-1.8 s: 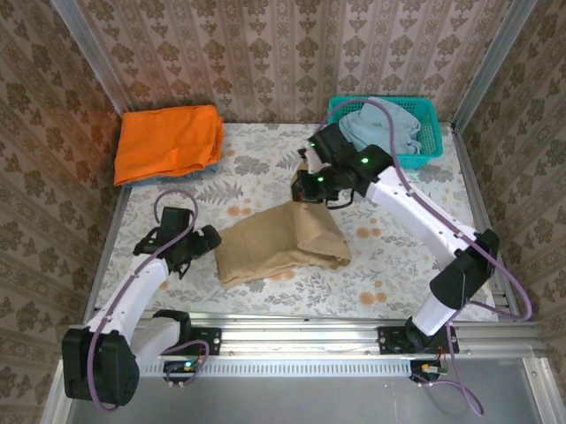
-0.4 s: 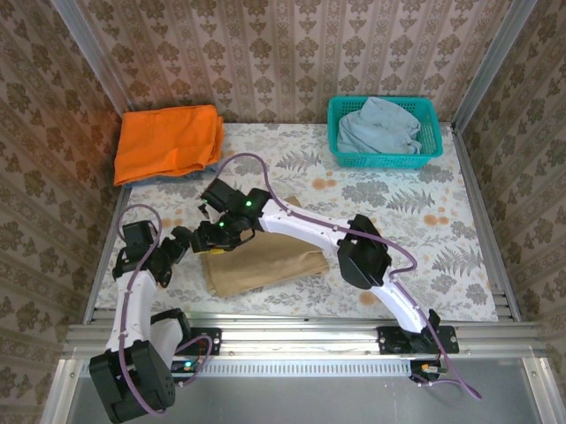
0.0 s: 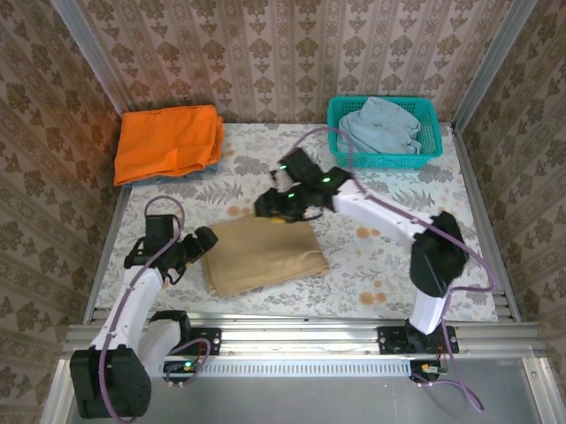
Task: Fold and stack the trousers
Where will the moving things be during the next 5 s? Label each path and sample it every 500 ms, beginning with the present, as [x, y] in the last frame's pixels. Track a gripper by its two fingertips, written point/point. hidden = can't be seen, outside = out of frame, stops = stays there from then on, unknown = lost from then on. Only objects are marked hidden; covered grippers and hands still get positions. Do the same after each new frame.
khaki trousers: [264, 250] [264, 250] [263, 250] [263, 249] [264, 249] [270, 245] [282, 238] [291, 228] [289, 222] stops
robot's left gripper: [192, 256]/[212, 239] [213, 255]/[214, 254] [210, 256]/[210, 256] [207, 254]/[212, 251] [186, 240]/[208, 227] [238, 268]/[258, 263] [240, 234]/[257, 228] [261, 205]/[282, 205] [269, 261]/[288, 264] [283, 277]/[296, 278] [288, 276]/[289, 276]
robot's right gripper: [255, 216]/[267, 219] [301, 224]/[317, 225] [307, 237]/[307, 237] [313, 239]/[315, 239] [312, 219]/[326, 220] [288, 221]/[296, 220] [325, 240]/[332, 240] [343, 251]/[353, 251] [327, 228]/[337, 228] stops

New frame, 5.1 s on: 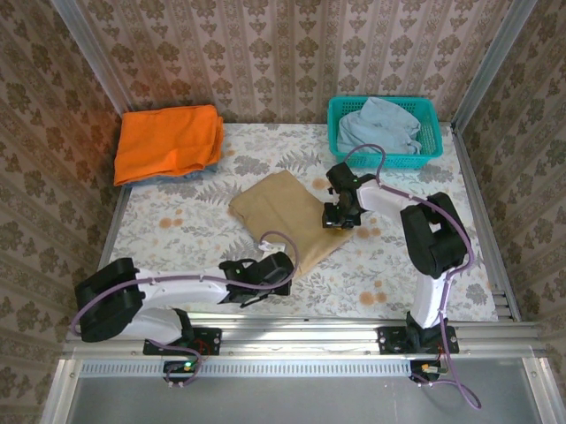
khaki trousers: [288, 221] [288, 222] [288, 222] [288, 222] [288, 222] [287, 223] [282, 227] [281, 234] [276, 243] [284, 226] [283, 223]
robot's left gripper: [287, 277]/[287, 278] [270, 287]/[276, 287] [282, 290]/[294, 291] [284, 283]/[294, 284] [288, 282]/[289, 282] [280, 284]/[280, 284] [258, 295]/[271, 297] [230, 270]/[254, 268] [239, 248]/[257, 246] [253, 219]/[270, 221] [204, 165]/[234, 158]
robot's right gripper: [329, 225]/[338, 226] [327, 225]/[336, 225] [327, 224]/[336, 225] [327, 224]/[336, 225] [327, 224]/[336, 224] [326, 225]/[335, 226] [327, 225]/[337, 226] [326, 233]/[336, 234] [312, 258]/[323, 258] [324, 237]/[335, 238] [319, 224]/[333, 227]

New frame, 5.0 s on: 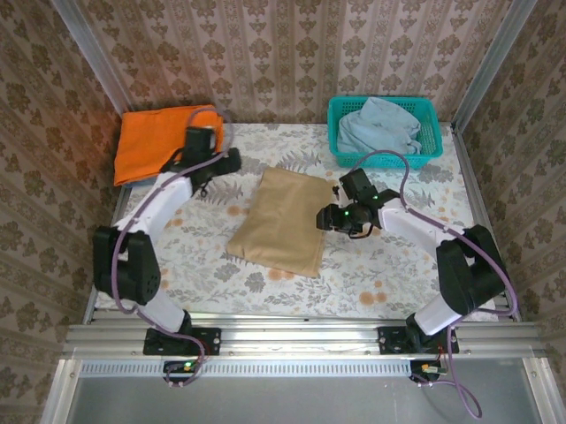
khaki trousers: [283, 223] [283, 223] [283, 223] [283, 223] [283, 223] [283, 224] [283, 224] [289, 240] [285, 256] [284, 261] [284, 261]
folded orange trousers: [168, 143] [168, 143] [171, 147] [176, 154] [184, 162] [203, 172] stops
folded blue jeans: [170, 150] [170, 150] hidden hidden hidden hidden [203, 178] stops
robot's left gripper: [205, 165]/[235, 159] [190, 171]/[199, 149] [193, 171]/[192, 152] [194, 166]/[194, 166] [221, 190]/[221, 189] [231, 206]/[232, 186] [207, 215]/[216, 193] [228, 271]/[252, 255] [217, 254]/[240, 239] [217, 256]/[243, 248] [224, 274]/[246, 268]
robot's right gripper: [319, 224]/[333, 227] [315, 217]/[332, 220] [319, 216]/[336, 219] [321, 215]/[337, 218] [323, 215]/[339, 219] [313, 190]/[330, 192] [312, 190]/[313, 190] [332, 221]/[333, 221] [327, 258]/[327, 258] [325, 229]/[344, 232] [326, 243]/[343, 244]

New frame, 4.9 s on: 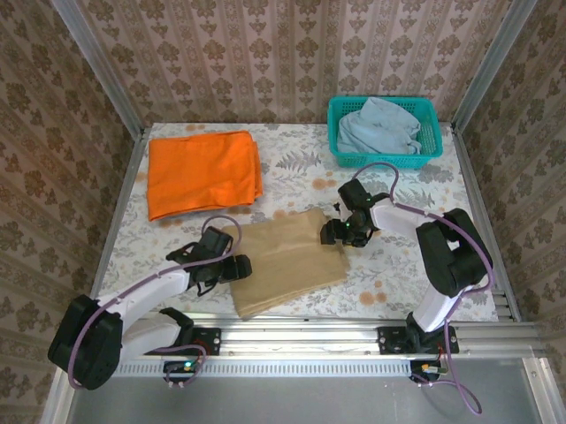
khaki trousers: [284, 261] [282, 261] [280, 259] [279, 246] [272, 222] [245, 182] [214, 166] [201, 164] [202, 169] stops
robot's left gripper: [224, 275]/[247, 269] [227, 273]/[238, 271] [236, 264]/[237, 264] [235, 242]/[236, 242] [231, 214]/[231, 214] [199, 169]/[199, 169] [163, 158]/[163, 157] [153, 155]/[153, 155] [150, 164]/[156, 161] [132, 151]/[163, 137] [203, 215]/[232, 204]
robot's right gripper: [325, 242]/[343, 244] [326, 245]/[333, 246] [324, 246]/[326, 246] [324, 233]/[326, 234] [321, 212]/[323, 212] [294, 173]/[295, 174] [256, 152]/[258, 152] [244, 151]/[246, 151] [246, 158]/[254, 162] [263, 144]/[275, 151] [297, 187]/[310, 194]

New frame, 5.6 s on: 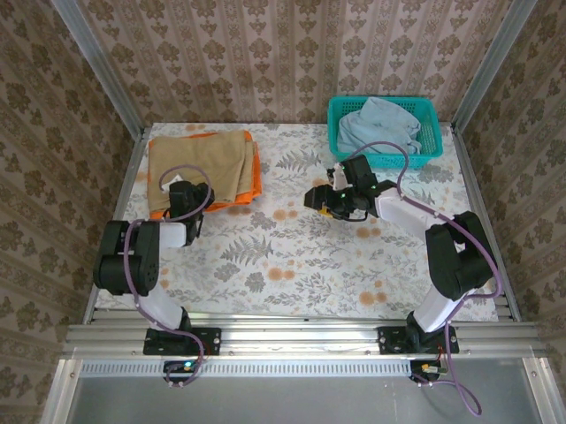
khaki trousers: [199, 169] [193, 155] [189, 152] [186, 151] [184, 150] [176, 143] [171, 138] stops
folded orange trousers: [203, 172] [196, 160] [192, 156] [190, 155] [188, 155] [180, 148] [174, 142] stops
robot's left gripper: [202, 192]/[207, 187] [187, 177]/[192, 171] [177, 178]/[185, 163] [197, 159]/[224, 149] [217, 183]/[239, 191] [202, 160]/[219, 164] [200, 154]/[222, 159] [193, 134]/[230, 142] [165, 223]/[197, 221] [161, 207]/[192, 204] [163, 202]/[194, 199]
robot's right gripper: [305, 203]/[319, 210] [310, 197]/[324, 203] [321, 189]/[335, 195] [326, 189]/[340, 195] [327, 188]/[342, 194] [327, 188]/[341, 194] [328, 188]/[342, 195] [344, 166]/[368, 174] [394, 188]/[426, 198] [382, 207]/[413, 209] [380, 195]/[411, 196]

